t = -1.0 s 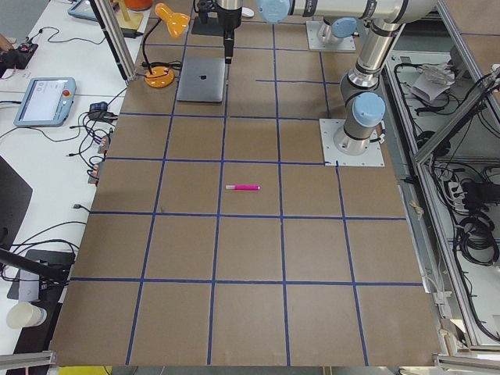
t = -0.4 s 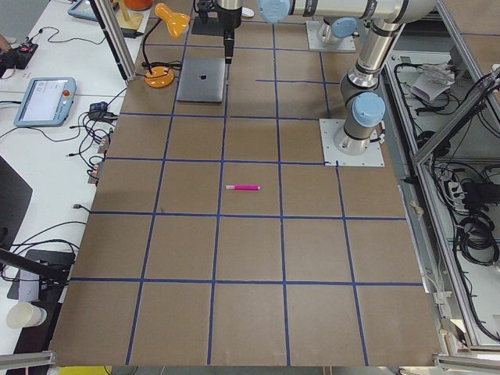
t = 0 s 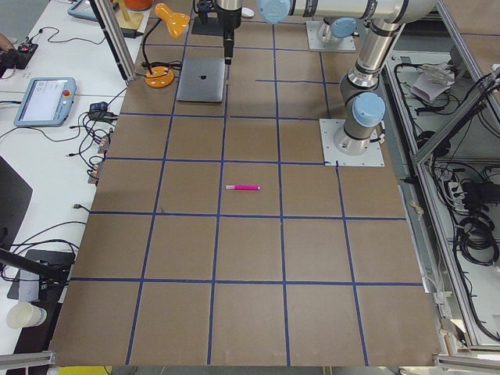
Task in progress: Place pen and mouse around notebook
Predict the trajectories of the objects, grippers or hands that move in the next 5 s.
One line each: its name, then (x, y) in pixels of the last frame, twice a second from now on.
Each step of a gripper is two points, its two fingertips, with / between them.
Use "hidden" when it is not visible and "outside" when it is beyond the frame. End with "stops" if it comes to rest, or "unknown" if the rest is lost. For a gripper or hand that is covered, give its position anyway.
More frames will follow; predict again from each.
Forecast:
pink pen: (243, 187) (243, 187) (243, 187) (243, 187) (243, 187) (243, 186) (244, 181) (242, 156) (238, 118) (241, 90) (245, 71)
white computer mouse: (245, 12) (245, 12) (245, 12) (245, 12) (245, 12) (245, 12) (245, 12) (244, 11) (242, 9) (229, 9) (217, 13)
robot's left gripper: (228, 65)/(228, 49) (230, 87)/(228, 70) (230, 148)/(232, 129) (236, 190)/(240, 171) (238, 197)/(241, 178) (239, 193)/(240, 186) (240, 187)/(241, 183) (238, 162)/(237, 159) (236, 123)/(234, 121) (242, 91)/(239, 90) (249, 73)/(245, 72)
robot's right gripper: outside outside outside outside (240, 11)/(242, 3) (242, 15)/(245, 7) (243, 17)/(246, 9) (244, 19)/(246, 11) (242, 16)/(244, 10) (230, 11)/(231, 5) (215, 21)/(215, 15)

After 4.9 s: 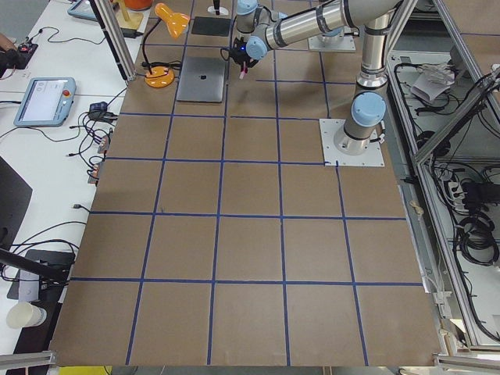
pink pen: (244, 70) (249, 74) (250, 77) stops
white computer mouse: (218, 10) (212, 20) (212, 22) stops
robot's left gripper: (247, 73)/(243, 72) (251, 79)/(248, 78) (252, 82)/(248, 82) (252, 78)/(238, 73) (243, 67)/(236, 55) (237, 62)/(234, 47) (243, 62)/(241, 46) stops
robot's right gripper: (218, 18)/(218, 12) (212, 27)/(212, 21) (213, 30)/(213, 24) (210, 23)/(210, 15) (212, 7)/outside outside outside outside stops

